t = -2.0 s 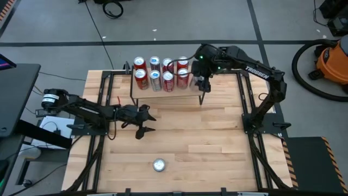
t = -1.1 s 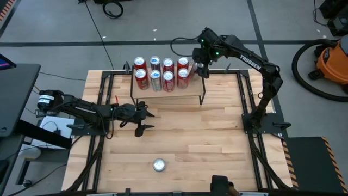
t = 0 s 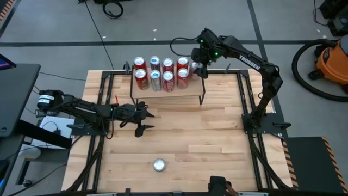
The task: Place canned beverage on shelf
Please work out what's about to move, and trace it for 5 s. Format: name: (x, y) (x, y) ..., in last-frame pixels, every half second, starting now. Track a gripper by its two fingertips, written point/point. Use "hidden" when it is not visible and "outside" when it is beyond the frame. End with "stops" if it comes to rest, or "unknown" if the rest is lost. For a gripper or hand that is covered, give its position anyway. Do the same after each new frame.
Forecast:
robot's left gripper: (155, 117)/(154, 127) (155, 117)/(154, 127) (155, 117)/(154, 127) (155, 117)/(154, 127) (155, 117)/(154, 127) (154, 126)/(150, 136) (148, 139)/(145, 150) (142, 151)/(137, 162) (142, 149)/(137, 160) (147, 143)/(144, 155) (151, 150)/(147, 163)
robot's right gripper: (193, 74)/(194, 63) (193, 74)/(194, 62) (193, 74)/(194, 62) (194, 74)/(195, 60) (195, 71)/(197, 56) (189, 77)/(192, 62) (182, 104)/(185, 88) (175, 127)/(179, 111) (173, 137)/(176, 121) (173, 131)/(176, 116) (170, 137)/(174, 122)

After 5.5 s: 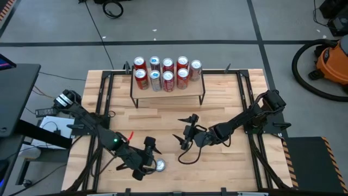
silver soda can: (159, 164) (159, 164) (159, 164) (162, 150) (161, 148) (161, 147) stops
robot's left gripper: (161, 154)/(156, 170) (163, 157)/(158, 173) (166, 155)/(163, 171) (168, 143)/(167, 157) (171, 140)/(170, 153) (172, 140)/(169, 153) (158, 140)/(156, 154) (153, 138)/(152, 151) (152, 128)/(155, 140) (152, 133)/(155, 145) (150, 135)/(153, 147)
robot's right gripper: (173, 134)/(179, 120) (175, 137)/(179, 122) (176, 136)/(179, 123) (179, 136)/(180, 123) (183, 136)/(185, 122) (182, 142)/(183, 128) (179, 148)/(178, 134) (172, 150)/(171, 136) (168, 150)/(167, 137) (167, 145)/(167, 132) (169, 145)/(169, 132)

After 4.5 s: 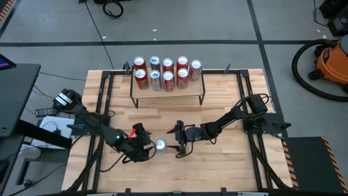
robot's left gripper: (152, 133)/(155, 145) (150, 135)/(153, 147) (153, 132)/(157, 144) (153, 140)/(156, 152) (153, 135)/(156, 147) (153, 132)/(156, 144) (157, 140)/(159, 152) (154, 145)/(156, 158) (158, 139)/(160, 151) (156, 144)/(157, 156) (154, 144)/(155, 156)
robot's right gripper: (167, 145)/(167, 132) (169, 145)/(169, 132) (168, 151)/(167, 138) (169, 142)/(169, 130) (170, 150)/(169, 137) (169, 151)/(168, 138) (169, 143)/(169, 130) (169, 141)/(169, 128) (168, 147)/(168, 134) (168, 140)/(169, 127) (171, 139)/(172, 126)

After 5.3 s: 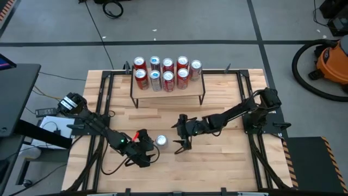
silver soda can: (162, 142) (162, 142) (161, 142) (161, 142) (161, 140) (166, 134) (179, 117) (192, 96) (197, 83) (197, 80) (197, 80)
robot's right gripper: (173, 141)/(172, 128) (171, 145)/(167, 129) (165, 149)/(160, 133) (162, 149)/(157, 134) (161, 147)/(157, 134) (163, 143)/(160, 131) (174, 126)/(172, 113) (191, 97)/(193, 85) (194, 85)/(196, 73) (192, 83)/(194, 71) (194, 83)/(198, 70)

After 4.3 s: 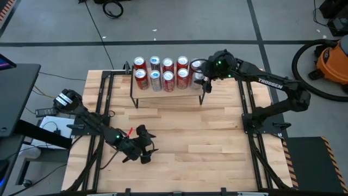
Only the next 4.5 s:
robot's left gripper: (156, 137)/(159, 149) (157, 138)/(159, 151) (157, 134)/(159, 147) (147, 121)/(148, 134) (140, 111)/(141, 122) (140, 118)/(138, 125) stops
robot's right gripper: (194, 82)/(197, 71) (193, 85)/(195, 73) (199, 81)/(203, 68) (213, 89)/(217, 75) (219, 92)/(223, 82) (222, 91)/(226, 83) stops

